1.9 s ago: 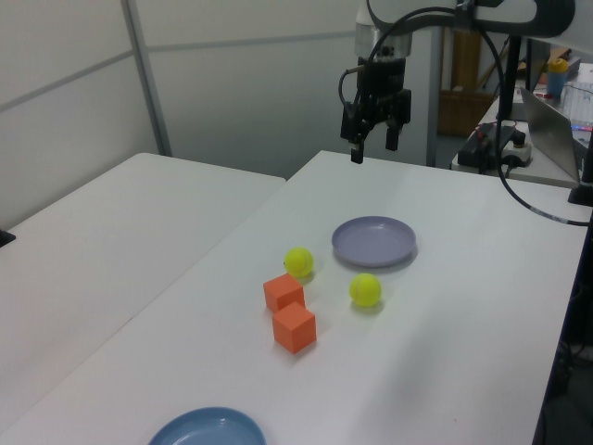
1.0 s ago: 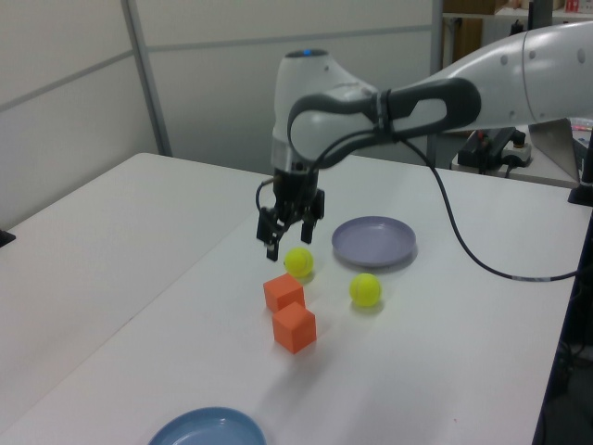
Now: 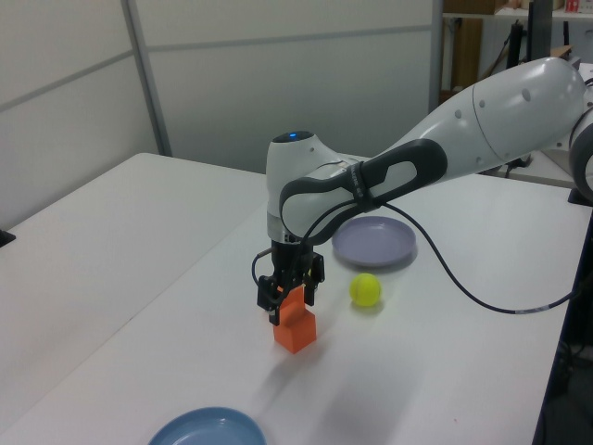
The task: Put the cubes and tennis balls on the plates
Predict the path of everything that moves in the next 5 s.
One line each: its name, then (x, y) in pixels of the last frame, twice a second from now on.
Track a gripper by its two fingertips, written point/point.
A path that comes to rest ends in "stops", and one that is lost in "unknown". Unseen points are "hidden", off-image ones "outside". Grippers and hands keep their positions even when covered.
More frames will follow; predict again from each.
orange cube: (295, 327) (295, 327) (294, 328) (255, 337) (216, 385) (214, 418) (216, 431) stops
gripper: (308, 305)/(276, 324) (317, 311)/(285, 332) (310, 322)/(281, 340) (271, 327)/(249, 342) (227, 373)/(202, 396) (226, 403)/(201, 430) (221, 369)/(180, 403) (264, 277)/(225, 295) (293, 264)/(256, 279) (306, 287)/(271, 304) (296, 291)/(271, 303)

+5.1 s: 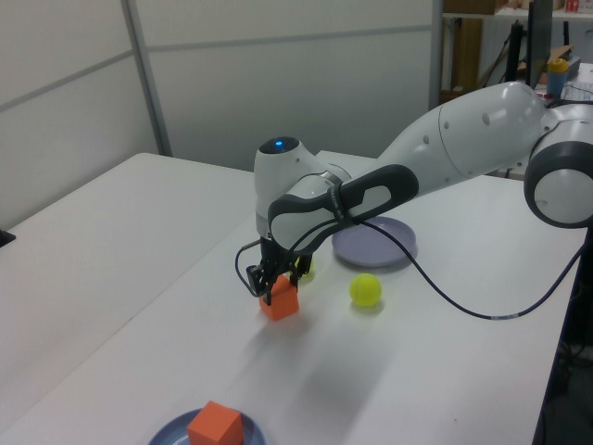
orange cube: (278, 298) (219, 314) (195, 376) (202, 404) (207, 407) stops
gripper: (294, 292)/(270, 303) (237, 305)/(212, 318) (213, 362)/(184, 381) (219, 392)/(191, 414) (223, 395)/(195, 417) (229, 359)/(187, 394) (279, 260)/(237, 281) (348, 249)/(313, 268) (371, 262)/(339, 280) (381, 270)/(350, 288) (383, 284)/(355, 301)

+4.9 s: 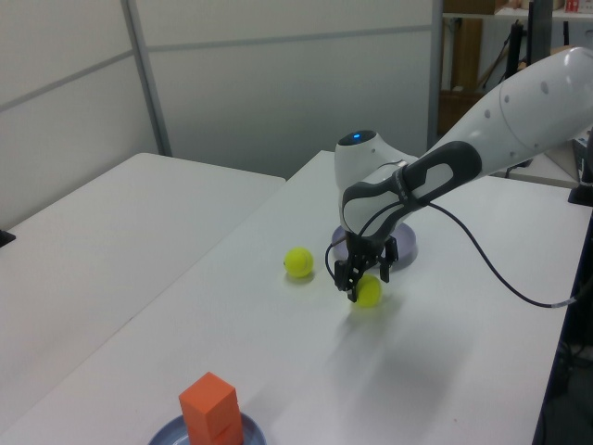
yellow tennis ball: (365, 290) (362, 273) (373, 220) (372, 236) (371, 241) (371, 243) (372, 244) (372, 244) (372, 244) (372, 244) (381, 247)
yellow tennis ball: (298, 262) (298, 262) (298, 262) (298, 262) (298, 262) (298, 262) (298, 262) (297, 259) (308, 231) (343, 227) (348, 236)
gripper: (384, 281)/(354, 300) (374, 275)/(352, 287) (384, 219)/(361, 228) (384, 235)/(361, 246) (366, 206)/(333, 213) (327, 227)/(294, 234) (316, 249)/(285, 257) (310, 263)/(287, 270) (318, 227)/(295, 231) (355, 229)/(331, 233) (354, 195)/(322, 202)

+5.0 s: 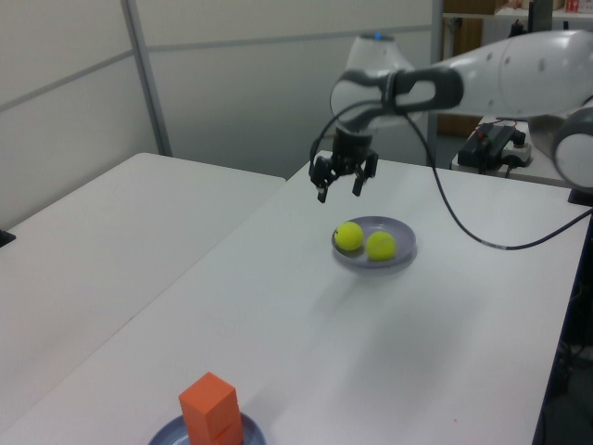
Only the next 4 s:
gripper: (354, 195)/(322, 202) (331, 206)/(299, 220) stops

